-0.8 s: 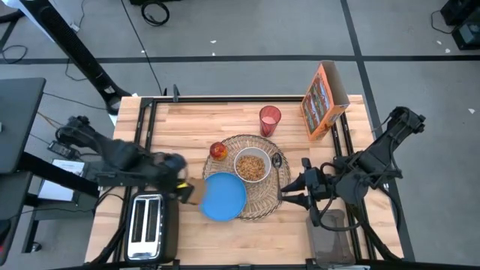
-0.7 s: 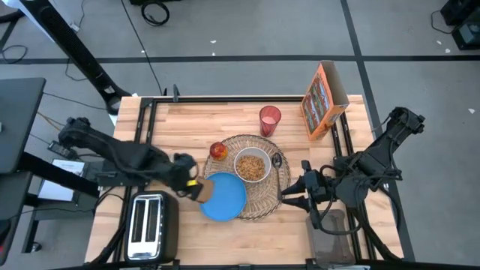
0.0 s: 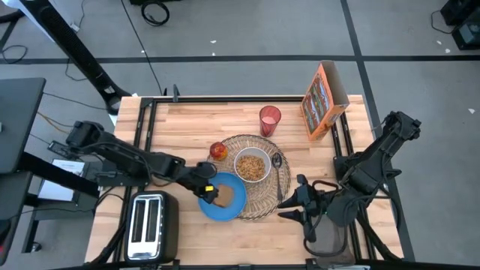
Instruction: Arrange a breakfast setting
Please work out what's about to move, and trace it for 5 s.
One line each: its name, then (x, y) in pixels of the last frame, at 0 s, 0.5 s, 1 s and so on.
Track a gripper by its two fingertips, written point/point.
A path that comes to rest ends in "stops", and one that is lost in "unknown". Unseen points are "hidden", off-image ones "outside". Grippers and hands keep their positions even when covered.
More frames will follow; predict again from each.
robot's left gripper: (217, 195)/(218, 196) (211, 195)/(214, 197) (209, 188)/(213, 191) (223, 159)/(223, 165) (208, 144)/(208, 145) (203, 146)/(203, 147) (185, 154)/(185, 156) (183, 164)/(183, 165) stops
robot's right gripper: (278, 215)/(277, 208) (278, 216)/(277, 209) (283, 201)/(282, 194) (275, 164)/(275, 163) (280, 146)/(280, 146) (282, 149)/(282, 147) (294, 152)/(294, 150) (297, 151)/(297, 149) (302, 150)/(302, 149) (299, 149)/(300, 147) (296, 150)/(296, 148)

